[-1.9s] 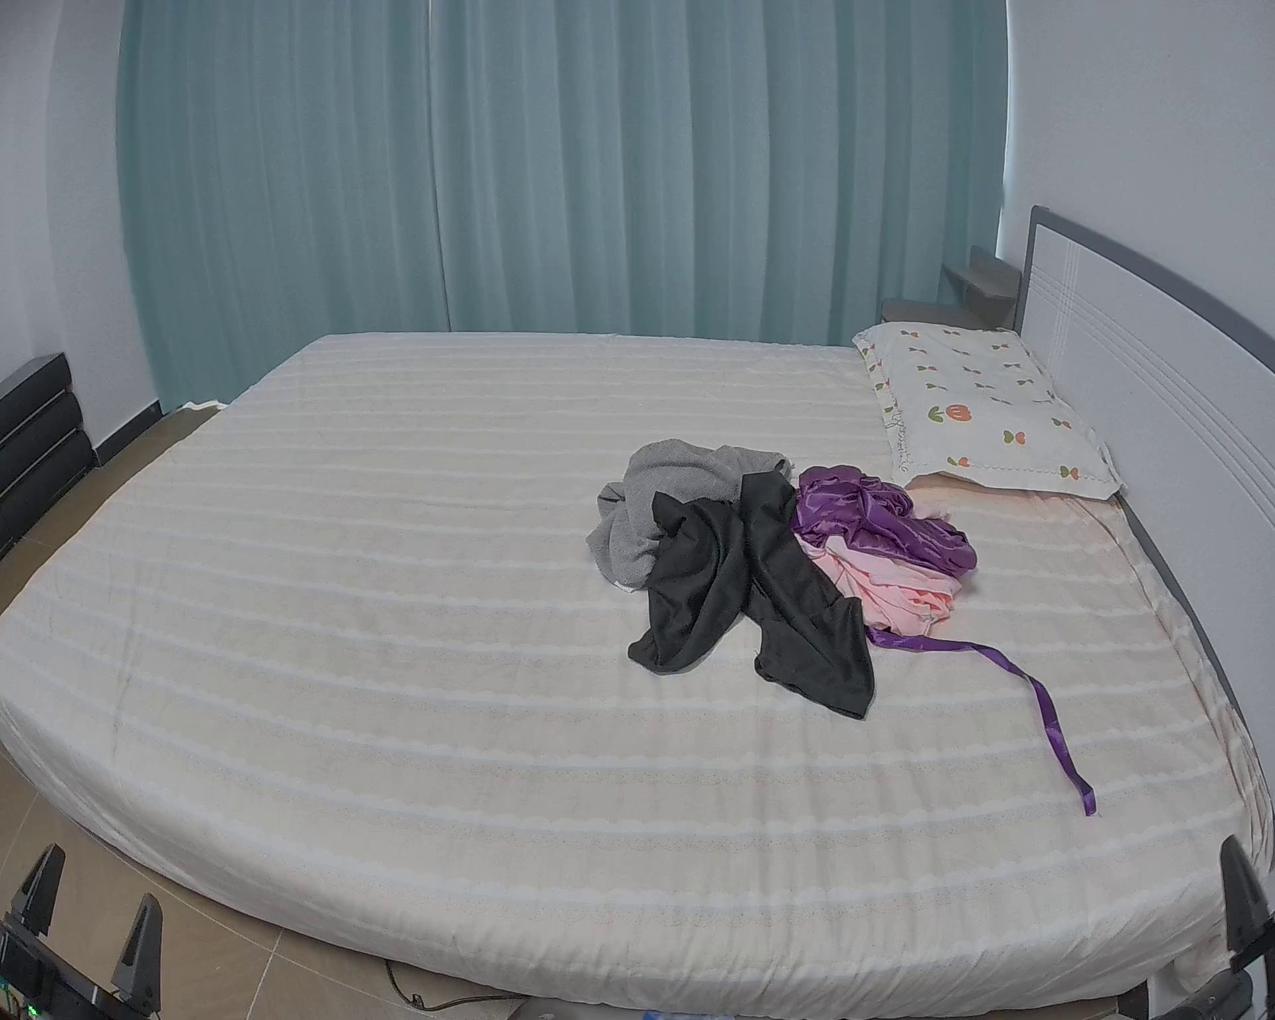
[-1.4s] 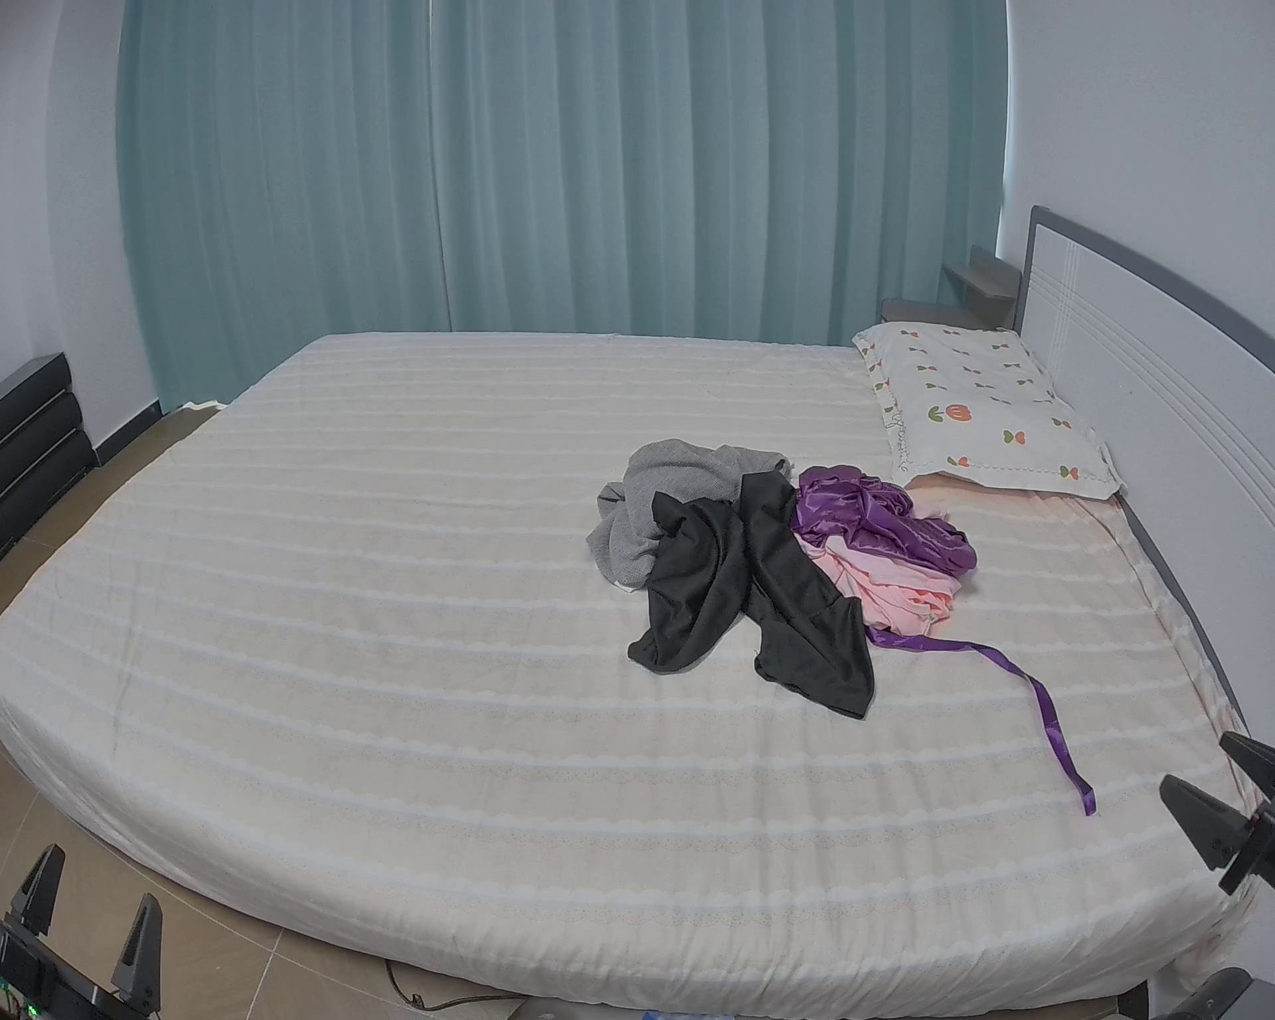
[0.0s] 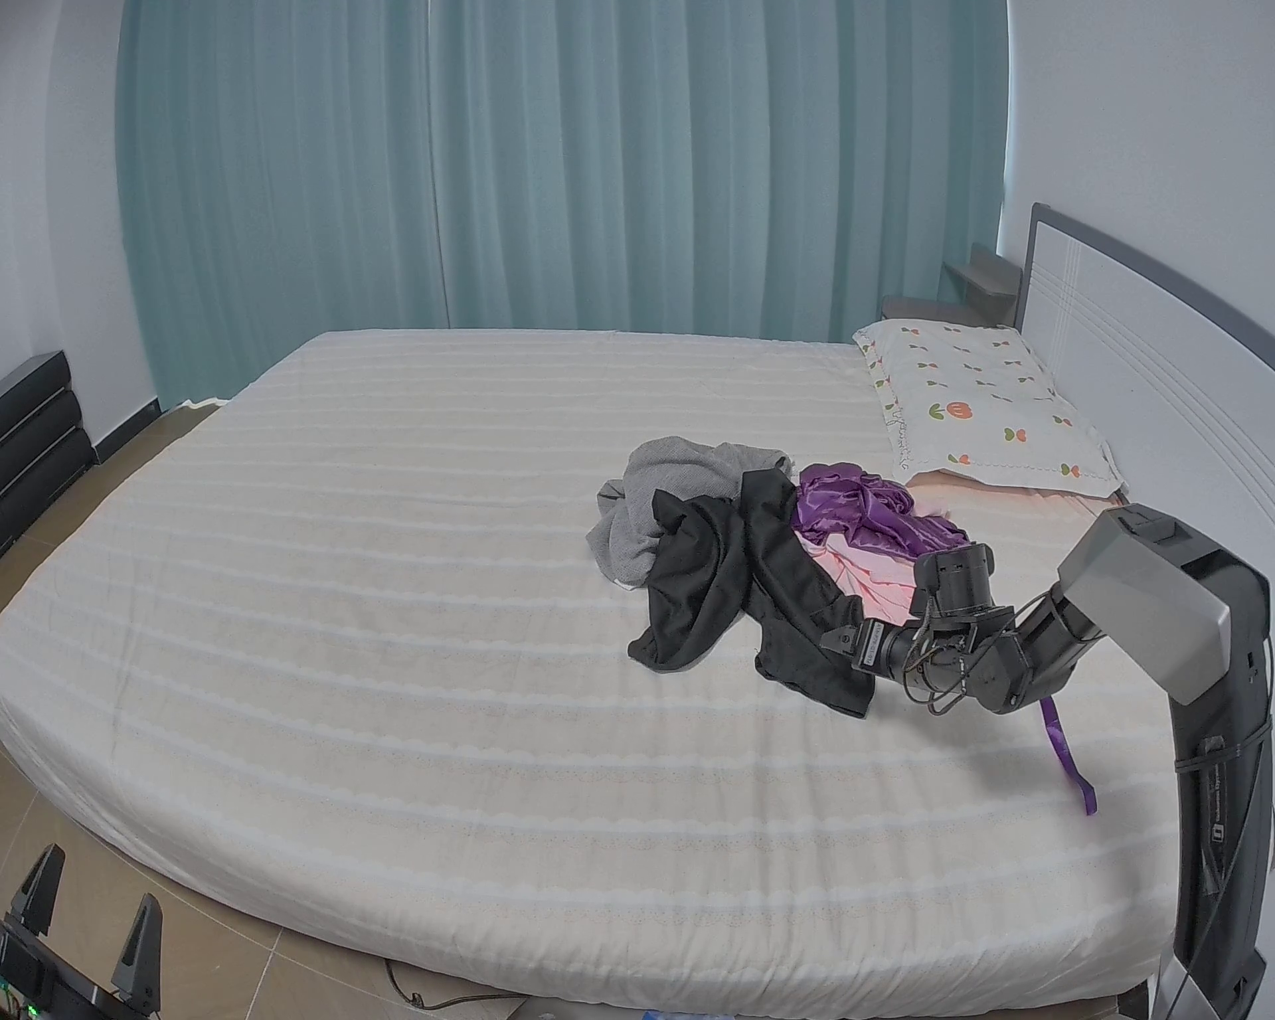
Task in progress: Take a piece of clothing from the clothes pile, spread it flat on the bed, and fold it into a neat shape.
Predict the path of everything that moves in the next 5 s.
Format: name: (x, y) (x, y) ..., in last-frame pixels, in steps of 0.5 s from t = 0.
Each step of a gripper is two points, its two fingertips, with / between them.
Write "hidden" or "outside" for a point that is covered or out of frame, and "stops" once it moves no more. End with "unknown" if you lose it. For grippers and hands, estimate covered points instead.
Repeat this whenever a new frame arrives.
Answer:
black shirt: (753, 590) (753, 590) (753, 587) (755, 589) (763, 599) (791, 618) (821, 630) stops
robot's left gripper: (62, 850)/(152, 899) (62, 850)/(153, 899) (63, 850)/(153, 899) (62, 850)/(152, 899) (62, 850)/(153, 899) (62, 850)/(152, 899) (64, 850)/(154, 901) (30, 817)/(114, 872) (97, 783)/(182, 850) (252, 753)/(343, 800) (433, 748)/(529, 775)
robot's right gripper: (828, 642)/(895, 665) (815, 646)/(880, 670) (811, 663)/(830, 670) (827, 663)/(832, 666) (853, 634)/(858, 638) (850, 517)/(854, 523) (865, 483)/(869, 489) (867, 475)/(871, 481) (873, 473)/(876, 479) (882, 466)/(885, 472) (879, 464)/(883, 470)

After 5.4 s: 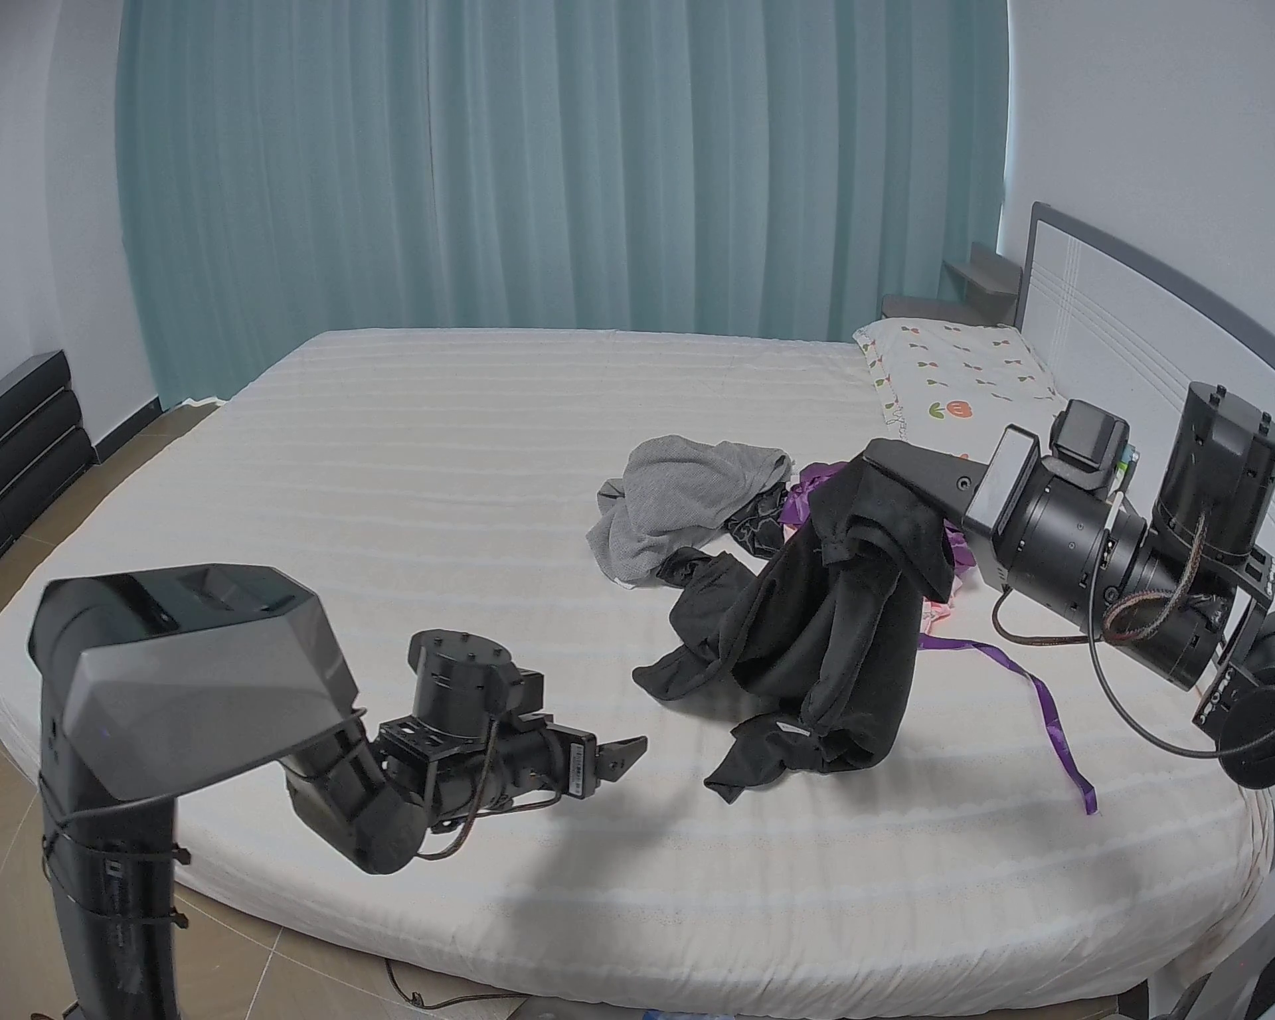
black shirt: (823, 626) (821, 627) (820, 628) (818, 626) (802, 620) (748, 659) (713, 707) (707, 700) (702, 693) (718, 694) (746, 695)
robot's left gripper: (548, 720)/(638, 742) (622, 693)/(706, 711) (669, 689)/(684, 691) (619, 724)/(624, 724) (521, 547)/(527, 545) (470, 586)/(476, 582) (509, 693)/(515, 690) (506, 710)/(511, 708) (501, 714)/(506, 711) (496, 707)/(501, 704) (493, 696)/(498, 693)
robot's right gripper: (872, 453)/(876, 458) (858, 434)/(862, 440) (866, 430)/(870, 435) (898, 455)/(901, 460) (928, 357)/(932, 363) (898, 524)/(902, 529) (848, 598)/(852, 603) (851, 616)/(855, 620) (849, 625)/(853, 629) (857, 618)/(862, 622) (874, 605)/(879, 610)

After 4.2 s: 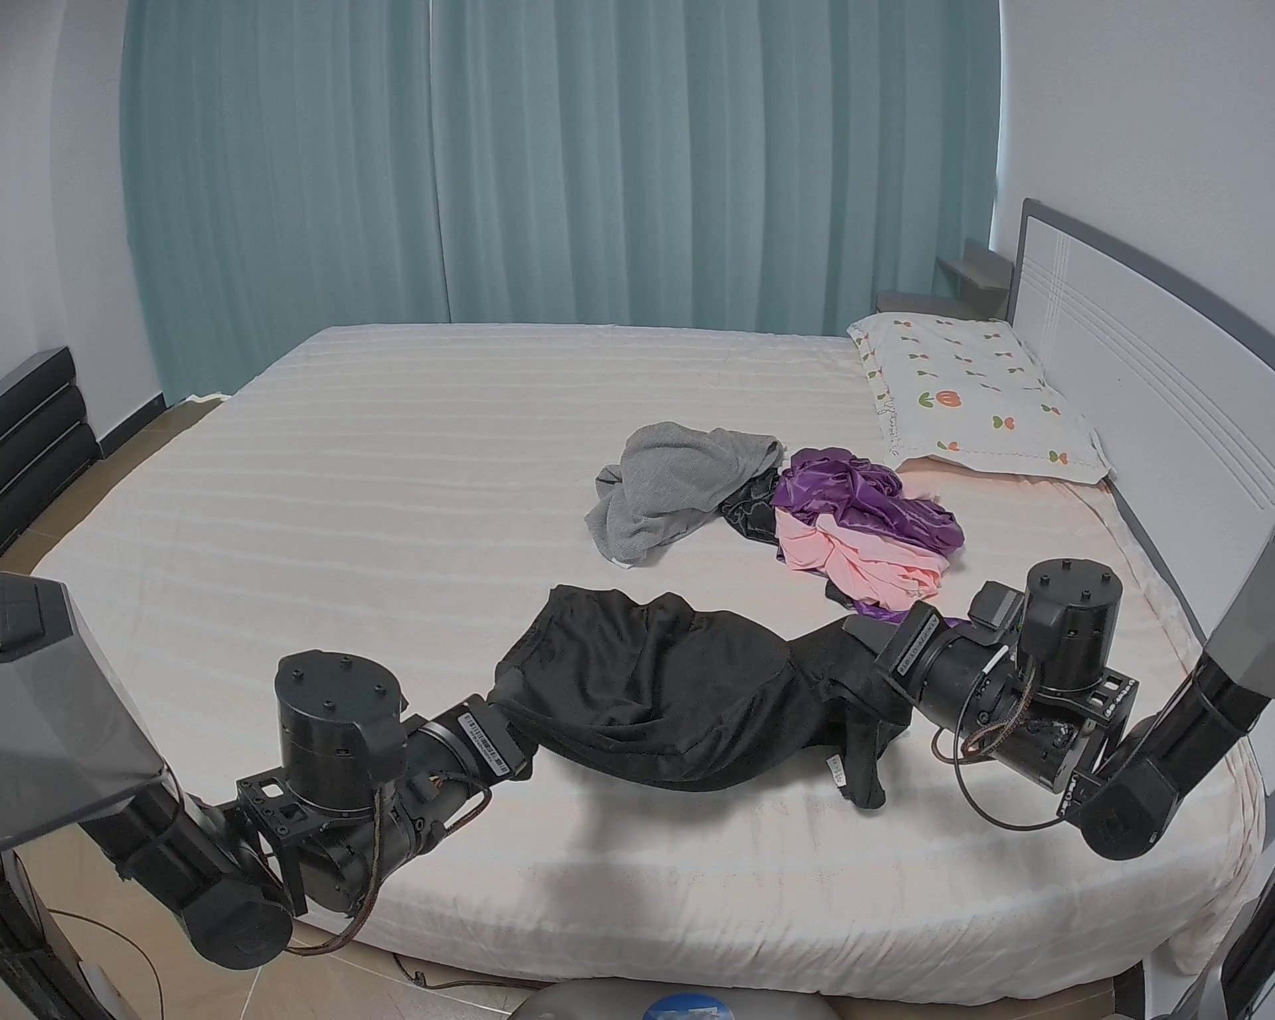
black shirt: (701, 693) (729, 694) (757, 695) (769, 693) (781, 692) (780, 691) (774, 673) (766, 628) (754, 618) (737, 660) (721, 701)
robot's left gripper: (498, 710)/(503, 707) (495, 704)/(501, 701) (490, 691)/(495, 688) (479, 676)/(484, 672) (474, 665)/(479, 662) (456, 648)/(461, 644) (459, 656)/(464, 652) (411, 653)/(417, 651) (378, 490)/(384, 485) (451, 449)/(457, 445) (502, 514)/(507, 511)
robot's right gripper: (850, 626)/(854, 630) (862, 614)/(866, 619) (885, 595)/(889, 599) (899, 564)/(904, 568) (896, 568)/(901, 572) (905, 553)/(910, 557) (952, 570)/(957, 574) (1038, 513)/(1042, 519) (1069, 273)/(1073, 281) (975, 313)/(980, 319) (916, 433)/(921, 437)

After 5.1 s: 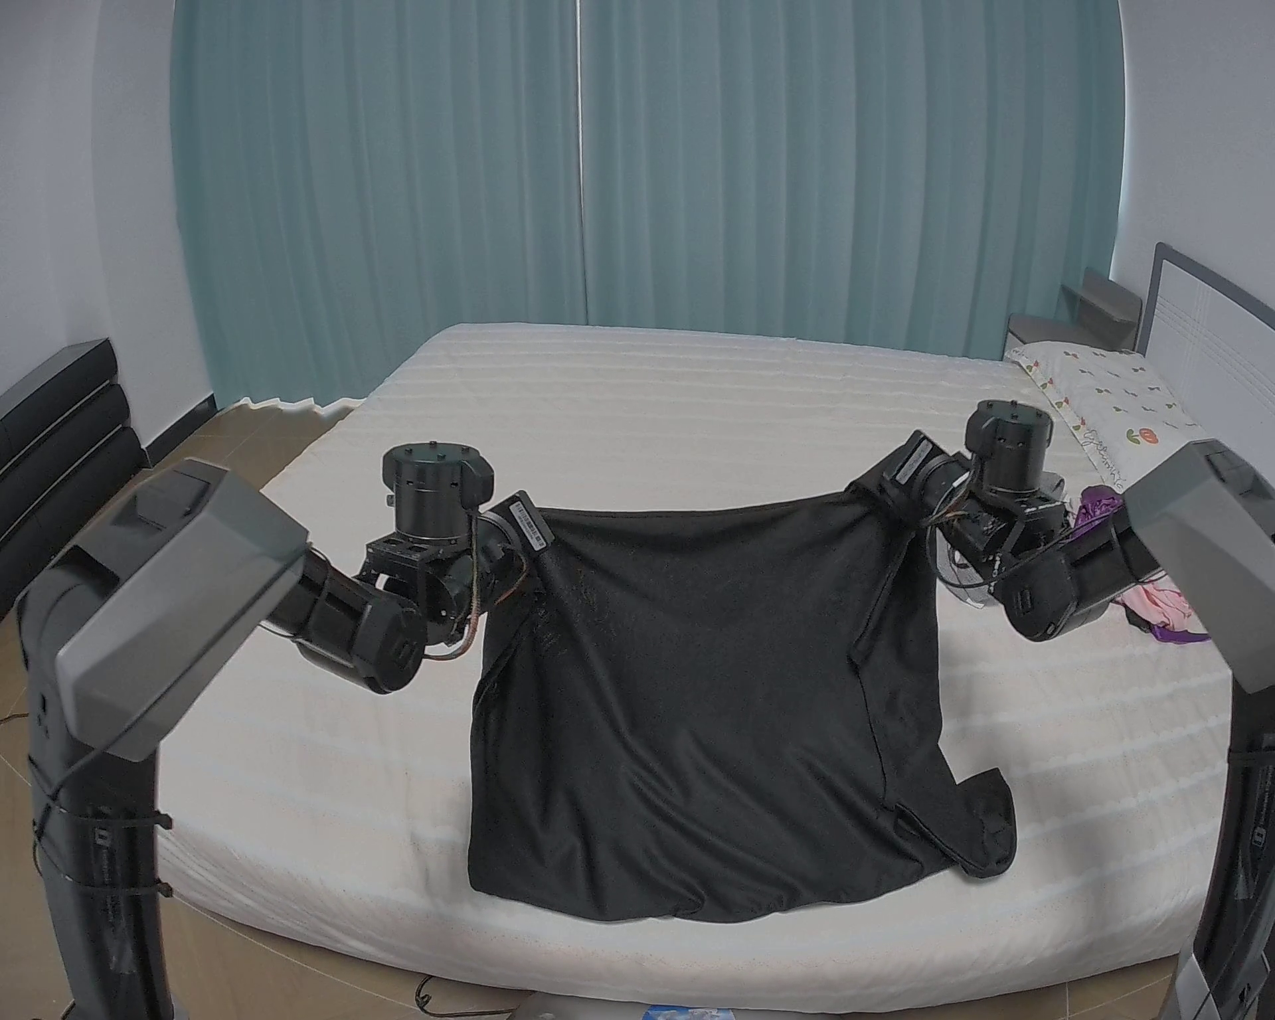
black shirt: (717, 709) (719, 728) (720, 747) (721, 755) (721, 755) (721, 755) (721, 755) (726, 752) stops
robot's left gripper: (512, 523)/(517, 520) (520, 598)/(555, 580) (459, 607)/(524, 563) (418, 670)/(484, 618) (432, 745)/(482, 670) (441, 751)/(485, 673) (440, 757)/(484, 680) (440, 758)/(485, 681) (440, 758)/(485, 682) (439, 766)/(485, 691) (445, 773)/(493, 699)
robot's right gripper: (905, 457)/(910, 461) (846, 535)/(891, 563) (859, 500)/(916, 541) (856, 570)/(916, 606) (834, 623)/(903, 653) (815, 624)/(887, 651) (847, 630)/(870, 639) (913, 589)/(916, 591) (932, 573)/(968, 603) (927, 616)/(981, 660) (930, 684)/(989, 728)

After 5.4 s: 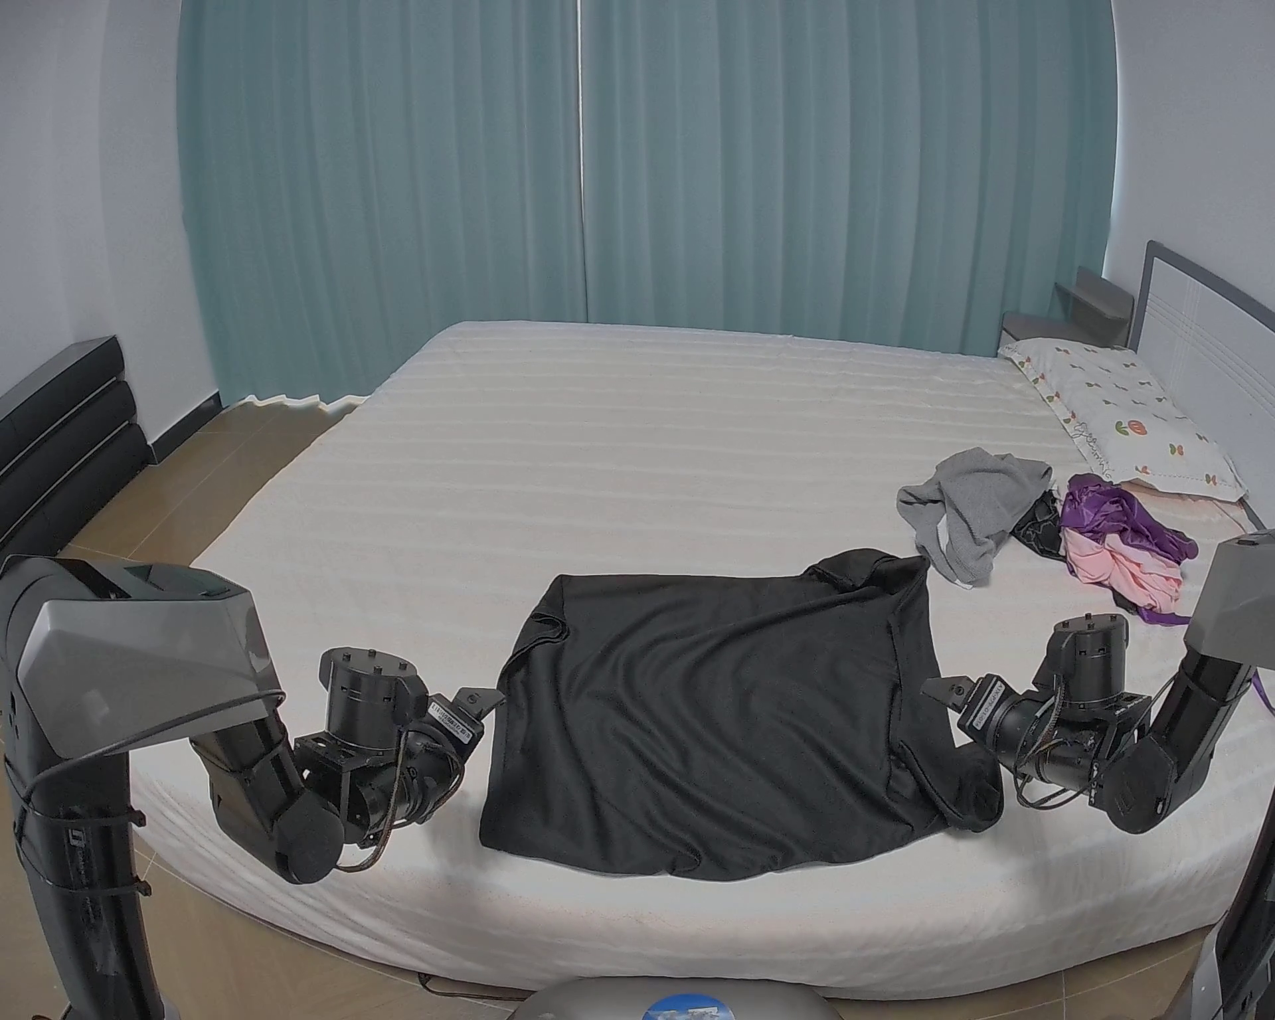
black shirt: (727, 717) (721, 713) (667, 715) (661, 703) (659, 687) (659, 687) (668, 687) (681, 687) (697, 687) stops
robot's left gripper: (449, 773)/(496, 699) (455, 774)/(504, 700) (455, 773)/(505, 700) (454, 778)/(505, 705) (441, 768)/(490, 695) (434, 766)/(482, 693) (435, 769)/(482, 697) (435, 770)/(482, 698) (436, 771)/(483, 699) (430, 783)/(482, 714) (411, 814)/(474, 754)
robot's right gripper: (928, 689)/(985, 737) (927, 698)/(984, 746) (923, 706)/(981, 752) (900, 727)/(962, 768) (835, 713)/(910, 740) (778, 704)/(858, 718) (805, 715)/(836, 718) (888, 690)/(893, 691) (971, 663)/(988, 671) (945, 689)/(1005, 721) (948, 715)/(1008, 746)

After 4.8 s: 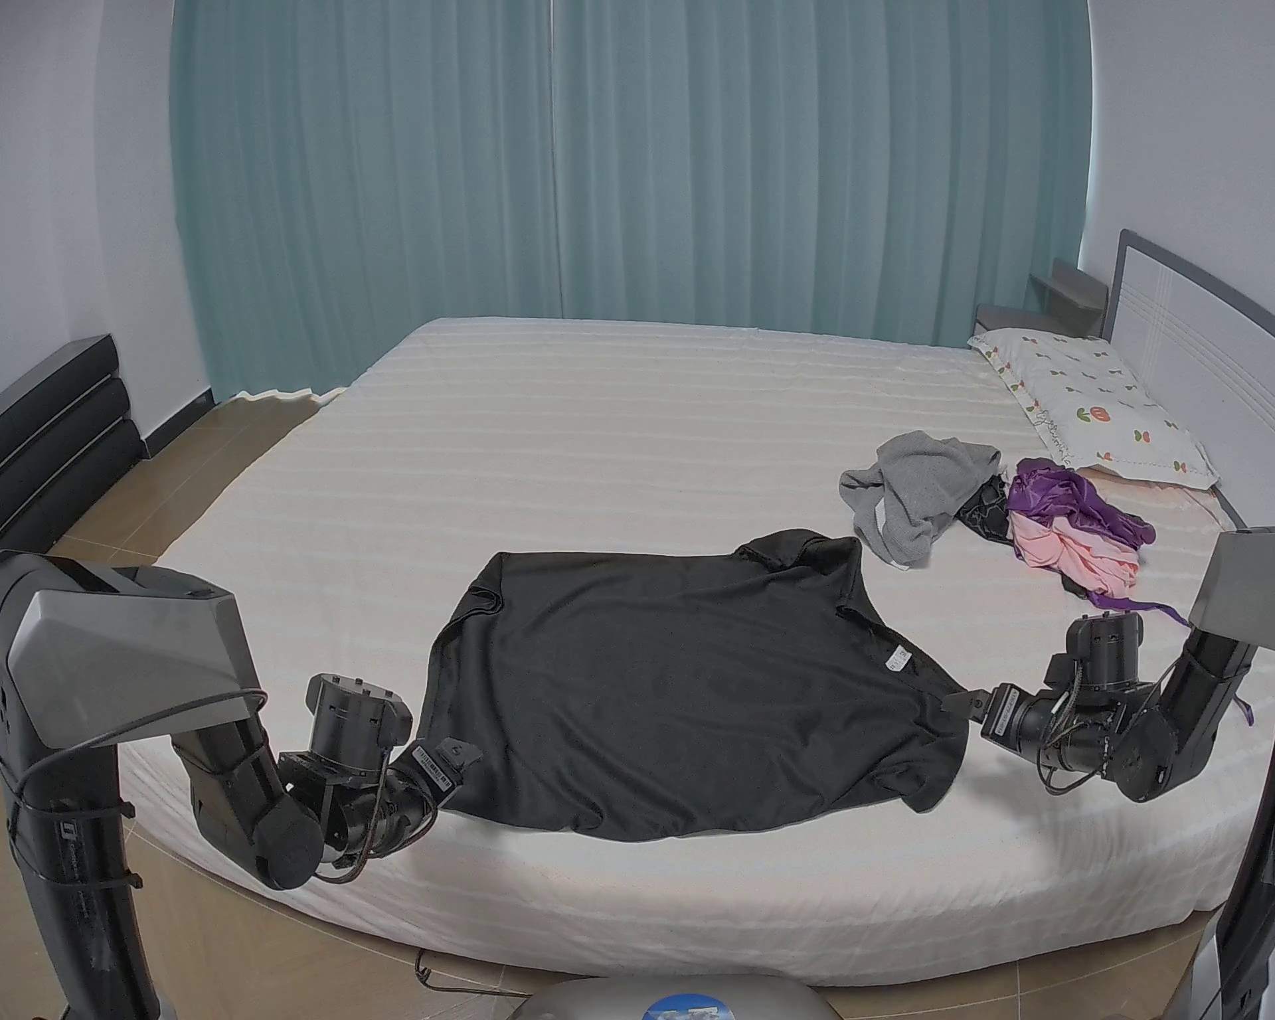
black shirt: (695, 687) (695, 687) (693, 685) (690, 682) (685, 669) (675, 644) (668, 641) (667, 645) (667, 645) (674, 655) (688, 686)
robot's left gripper: (413, 816)/(475, 756) (404, 808)/(472, 755) (423, 765)/(427, 762) (394, 725)/(397, 722) (388, 703)/(391, 699) (389, 676)/(391, 672) (388, 681)/(390, 676) (391, 693)/(393, 688) (392, 697)/(394, 693) (381, 706)/(384, 702) (373, 740)/(377, 737)
robot's right gripper: (947, 705)/(1007, 736) (944, 720)/(1005, 751) (923, 730)/(985, 760) (886, 745)/(951, 769) (920, 709)/(924, 711) (912, 628)/(916, 631) (884, 609)/(921, 636) (866, 660)/(928, 693) (862, 695)/(888, 705) (920, 721)/(924, 723) (979, 771)/(983, 773)

